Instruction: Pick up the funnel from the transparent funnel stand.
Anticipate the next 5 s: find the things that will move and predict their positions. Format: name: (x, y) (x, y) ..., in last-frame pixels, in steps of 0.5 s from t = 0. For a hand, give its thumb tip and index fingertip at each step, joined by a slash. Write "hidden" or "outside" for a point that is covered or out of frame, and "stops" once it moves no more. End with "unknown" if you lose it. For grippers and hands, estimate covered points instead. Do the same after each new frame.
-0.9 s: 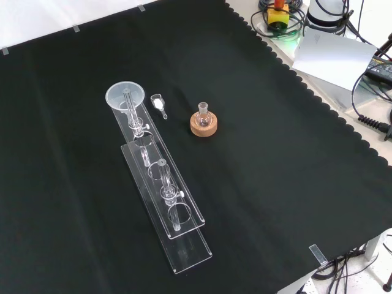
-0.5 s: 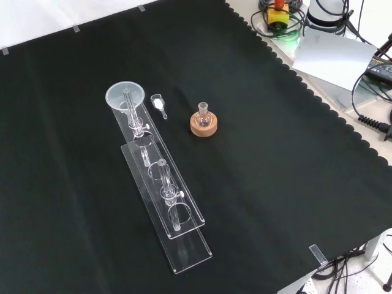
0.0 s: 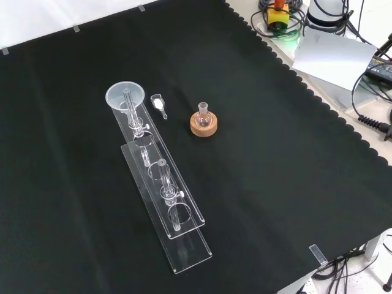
white five-fingered robot hand: outside outside outside (145, 32)/(96, 25) (145, 70)/(92, 70) (155, 86)/(98, 91) (159, 91)/(100, 98) (159, 96)/(99, 102) (157, 99)/(97, 105) (154, 100)/(95, 107) (152, 99)/(92, 108)

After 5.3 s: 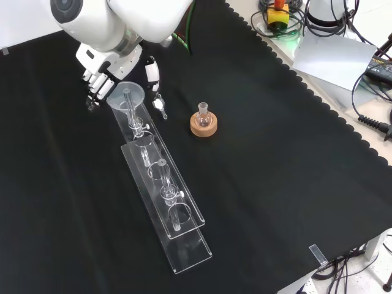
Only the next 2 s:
translucent plastic funnel: (126, 99) (126, 98) (126, 97) (123, 81) (124, 53)
white five-fingered robot hand: (151, 99)/(91, 109) (151, 98)/(95, 109) (151, 97)/(98, 108) (146, 84)/(91, 89) (148, 58)/(91, 58)

